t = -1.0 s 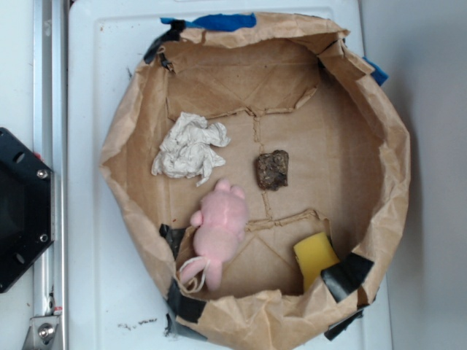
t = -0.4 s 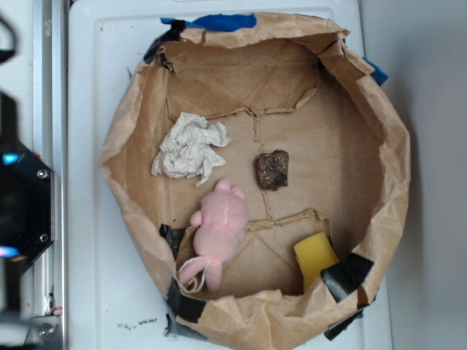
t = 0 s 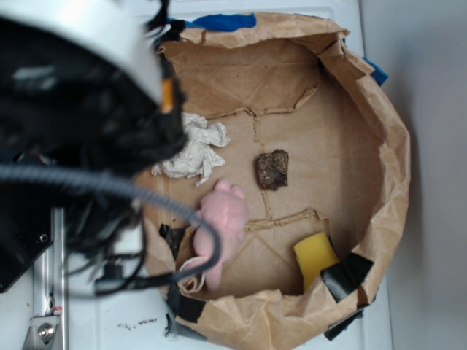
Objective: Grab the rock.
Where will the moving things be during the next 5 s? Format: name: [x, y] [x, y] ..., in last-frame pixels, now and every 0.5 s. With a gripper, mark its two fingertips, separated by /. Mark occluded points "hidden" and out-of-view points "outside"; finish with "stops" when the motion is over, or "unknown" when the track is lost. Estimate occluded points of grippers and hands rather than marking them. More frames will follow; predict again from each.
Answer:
robot's right gripper: [129, 111]/[134, 215] [217, 105]/[225, 192] [244, 102]/[250, 189] [246, 102]/[252, 189] [248, 146]/[252, 221] [258, 150]/[262, 219] [266, 140]/[269, 206] [264, 133]/[267, 197] [271, 138]/[276, 201] [278, 151]/[282, 199] [277, 149]/[281, 197]

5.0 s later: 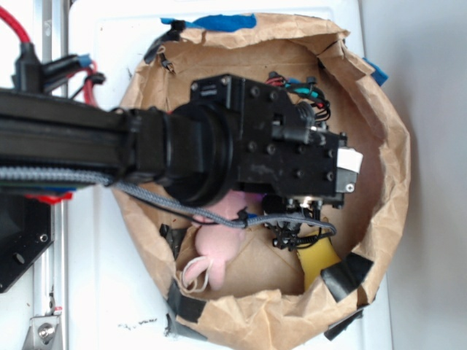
robot's right gripper: [277, 149]/[281, 197] [267, 130]/[276, 183] [248, 117]/[260, 181] [249, 126]/[261, 192] [245, 130]/[258, 196] [247, 130]/[259, 196] [254, 133]/[264, 198] [252, 134]/[263, 200] stops

